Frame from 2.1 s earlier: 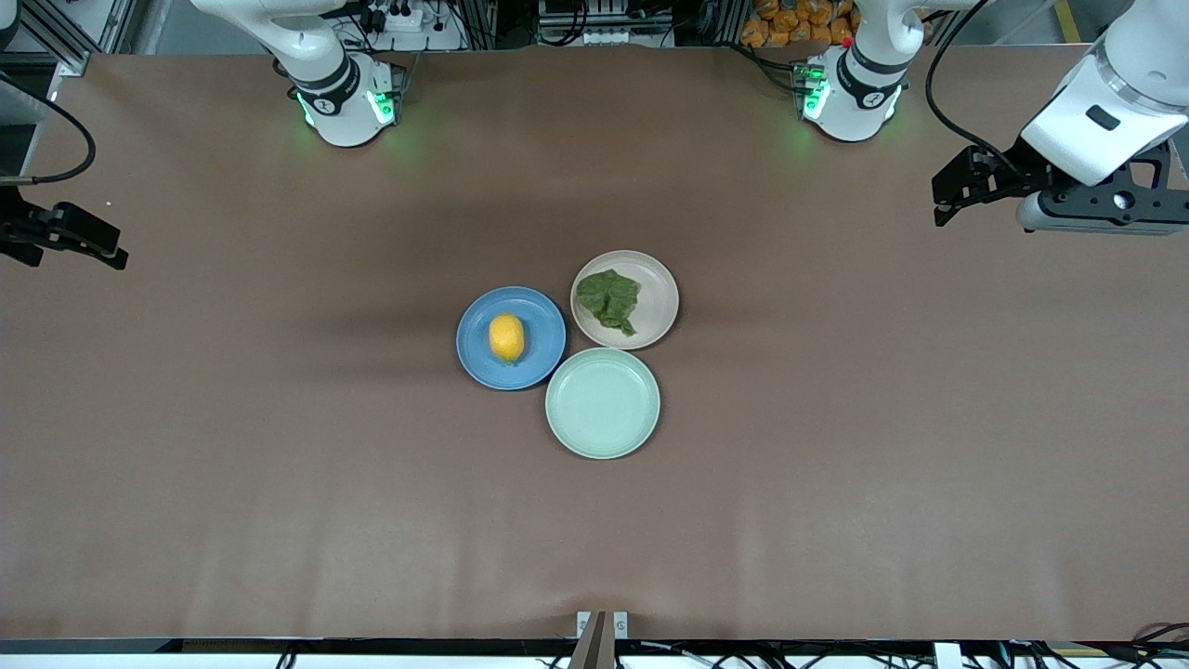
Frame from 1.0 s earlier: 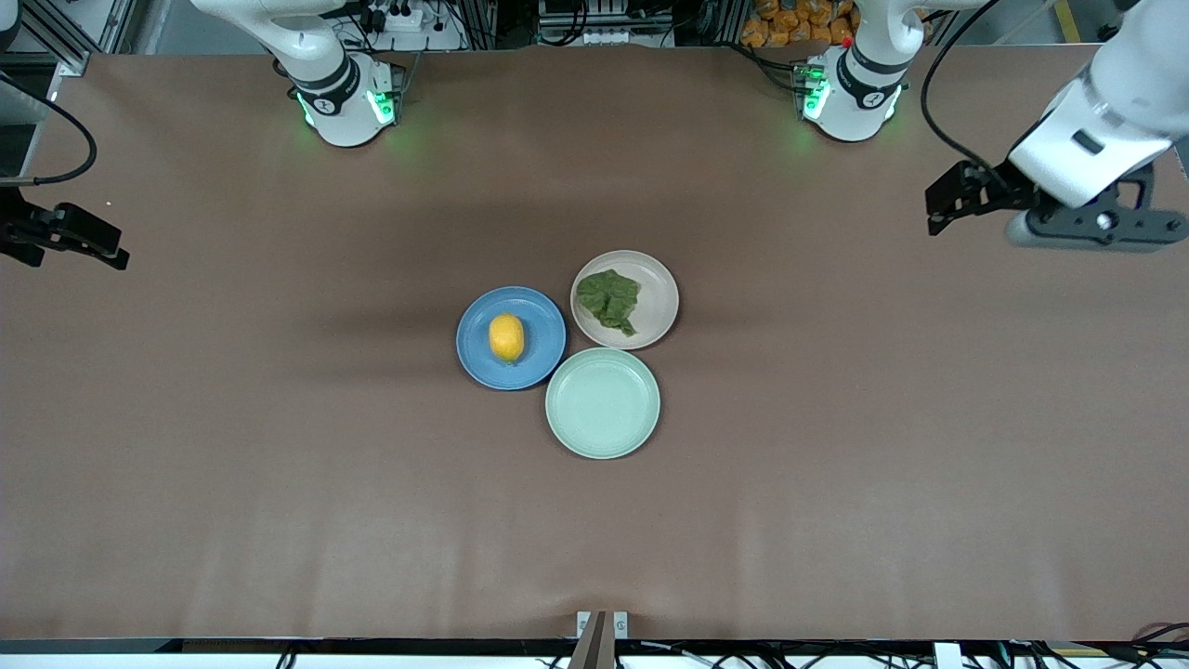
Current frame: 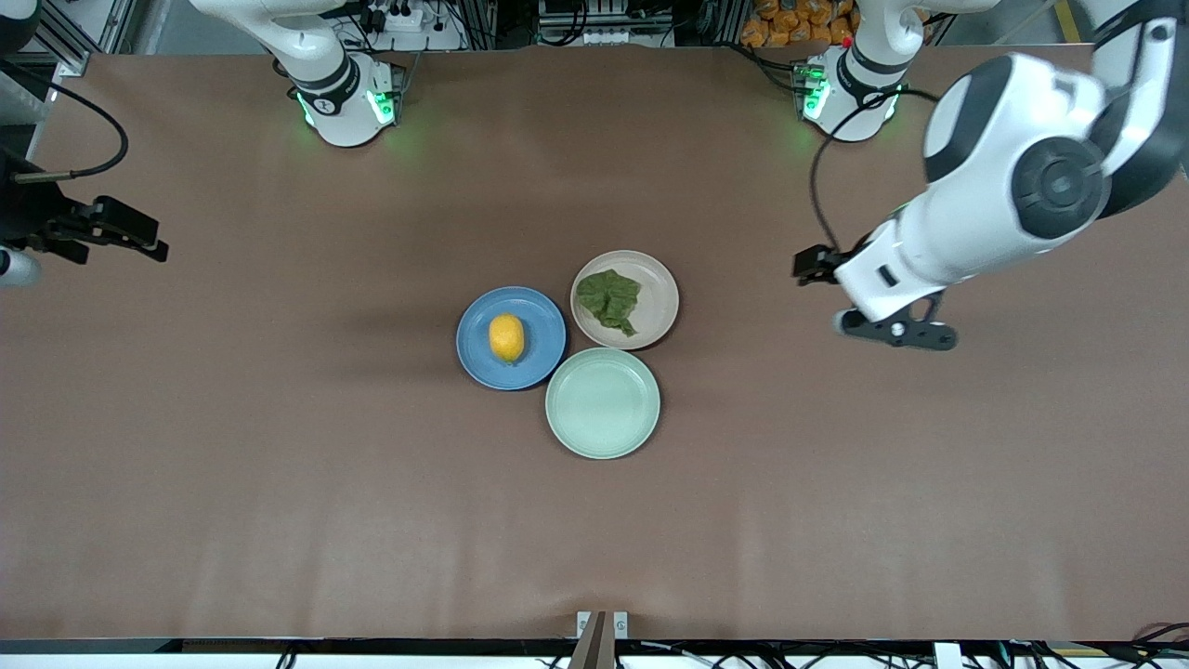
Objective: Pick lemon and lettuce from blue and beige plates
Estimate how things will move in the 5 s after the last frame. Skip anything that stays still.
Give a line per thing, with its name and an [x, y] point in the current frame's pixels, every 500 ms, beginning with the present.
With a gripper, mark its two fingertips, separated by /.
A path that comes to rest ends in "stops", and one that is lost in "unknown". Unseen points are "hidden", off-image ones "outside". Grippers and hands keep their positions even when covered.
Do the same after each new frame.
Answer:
robot's left gripper: [802, 280]/[866, 291] [692, 287]/[751, 290] [648, 312]/[701, 313] [615, 312]/[664, 311] [600, 305]/[647, 306] [588, 300]/[635, 301] [585, 301]/[631, 304] [588, 304]/[633, 308] [597, 309]/[617, 311] [601, 317]/[603, 317] [620, 328]/[622, 328]
robot's right gripper: [91, 256]/[164, 254] [163, 259]/[234, 255] [264, 284]/[332, 283] [328, 310]/[392, 310] [384, 325]/[443, 327] [428, 330]/[482, 334] [451, 333]/[502, 335] [475, 334]/[524, 337] [478, 338]/[525, 342] stops

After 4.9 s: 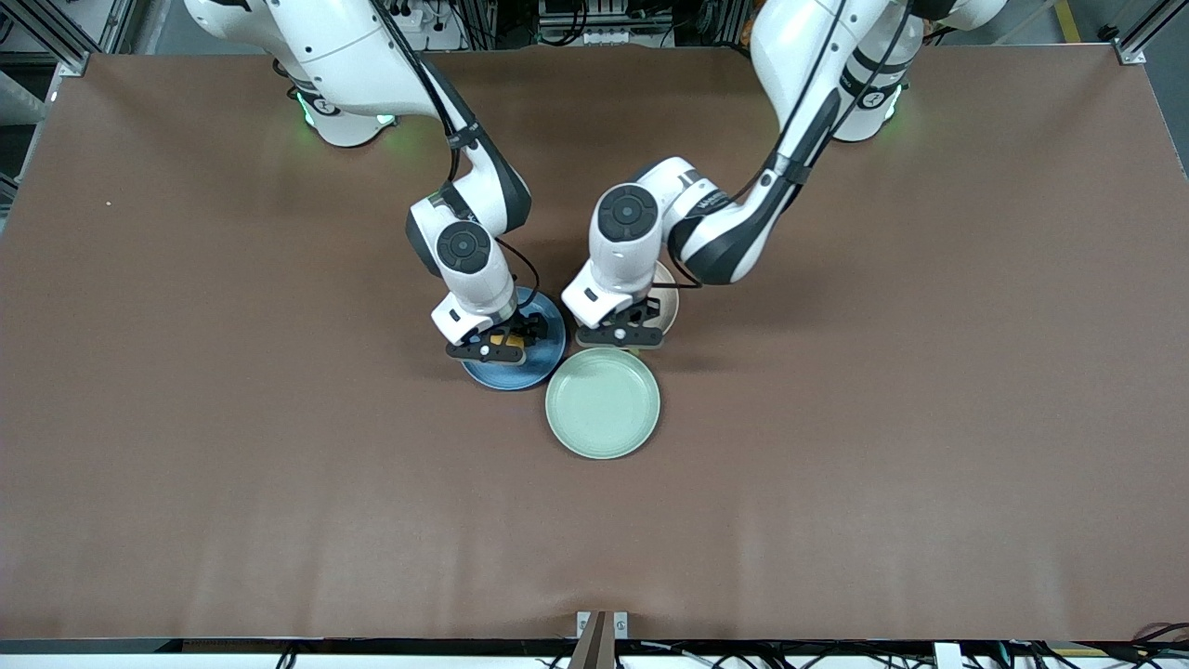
yellow lemon: [507, 336] [507, 336] [507, 336] [507, 336] [482, 344] [455, 352] [424, 360] [383, 363] [339, 365] [287, 360] [250, 354]
green lettuce leaf: hidden hidden hidden [793, 375] [800, 387] [807, 399] [812, 409] stops
robot's left gripper: [615, 325]/[618, 325] [660, 349]/[662, 349] [720, 373]/[722, 373] [776, 395]/[778, 395] [819, 401]/[822, 401] [847, 404]/[852, 405] [844, 401]/[889, 410] [877, 363]/[942, 371] [875, 312]/[938, 317] [926, 290]/[996, 292] [951, 251]/[1030, 254]
robot's right gripper: [485, 337]/[531, 340] [489, 338]/[533, 342] [498, 341]/[526, 344] [498, 341]/[525, 344] [489, 341]/[518, 345] [459, 349]/[490, 353] [407, 355]/[440, 357] [379, 359]/[413, 362] [333, 363]/[367, 366] [273, 360]/[309, 360] [247, 353]/[281, 351]

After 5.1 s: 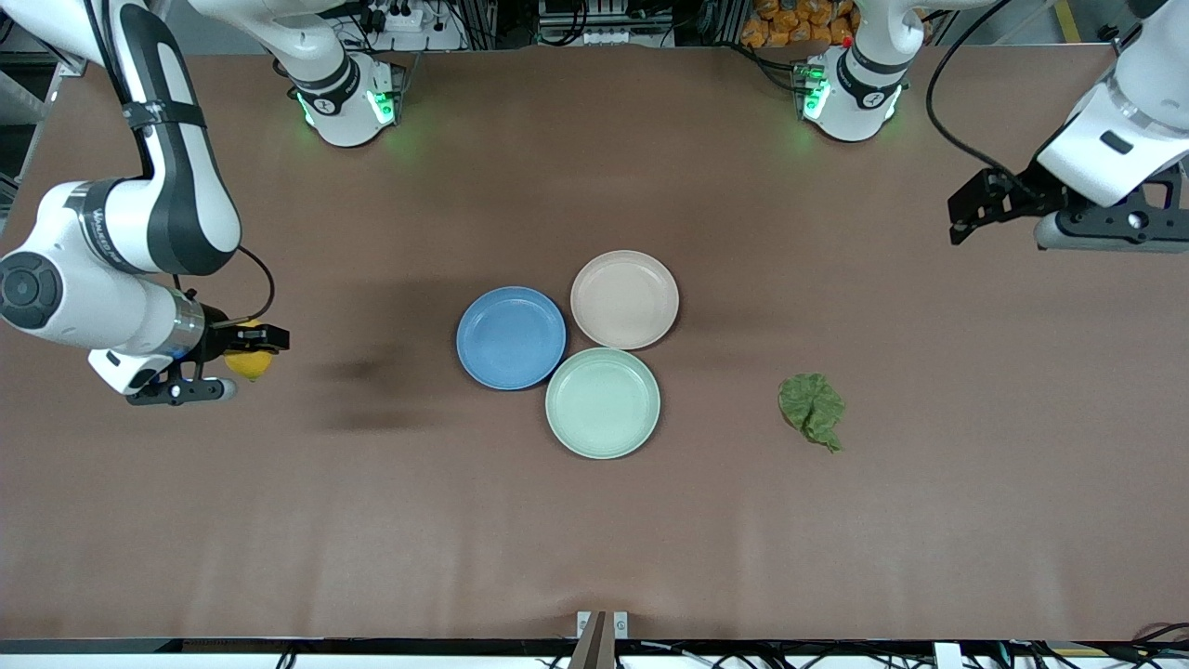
yellow lemon: [247, 351] [258, 342] [273, 337] [281, 339] [288, 342] stops
robot's left gripper: [957, 238]/[1036, 242] [965, 214]/[1048, 218] [969, 210]/[1052, 214] [956, 207]/[1039, 212] [956, 206]/[1039, 212] [959, 207]/[1042, 212] [960, 208]/[1043, 213] [962, 210]/[1045, 214] [962, 211]/[1044, 215] [961, 214]/[1043, 218] [968, 209]/[1053, 213]
robot's right gripper: [245, 351]/[278, 348] [261, 345]/[291, 342] [267, 336]/[297, 334] [277, 337]/[305, 336] [283, 341]/[311, 340] [286, 344]/[313, 343] [280, 345]/[317, 344] [272, 346]/[317, 344] [250, 354]/[298, 352] [216, 347]/[267, 345] [177, 322]/[233, 319]

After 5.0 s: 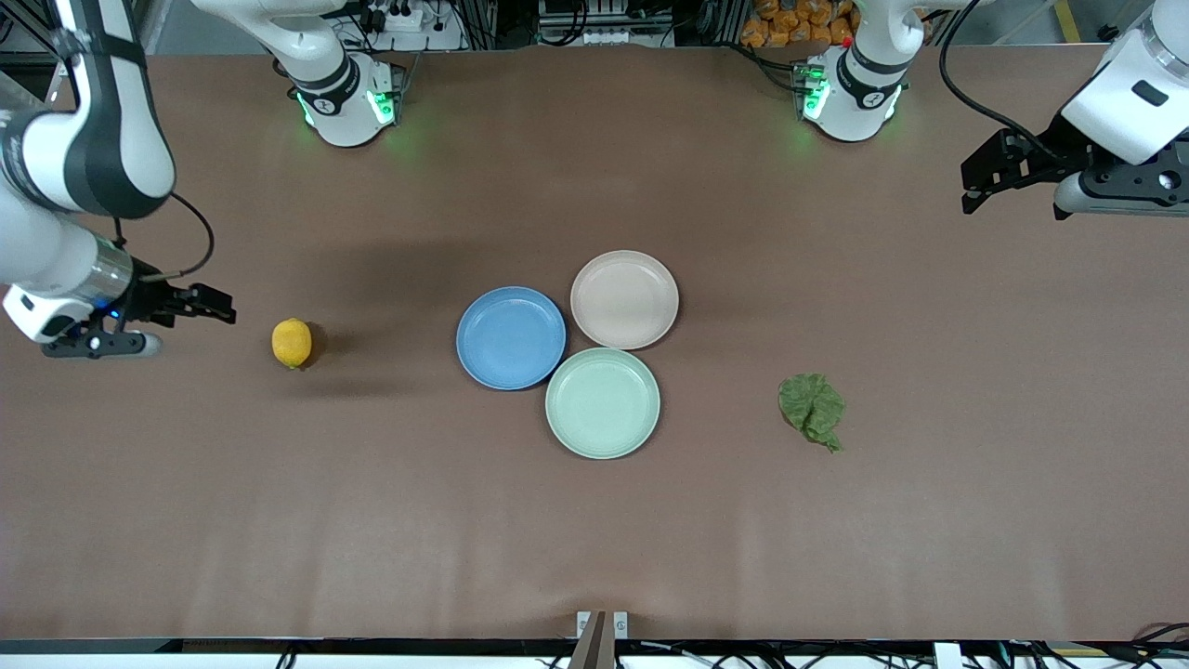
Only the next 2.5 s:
robot's right gripper: [174, 321]/[231, 317] [128, 297]/[191, 292] [70, 269]/[142, 264] [29, 256]/[108, 252] [35, 261]/[114, 257] [37, 260]/[119, 256]

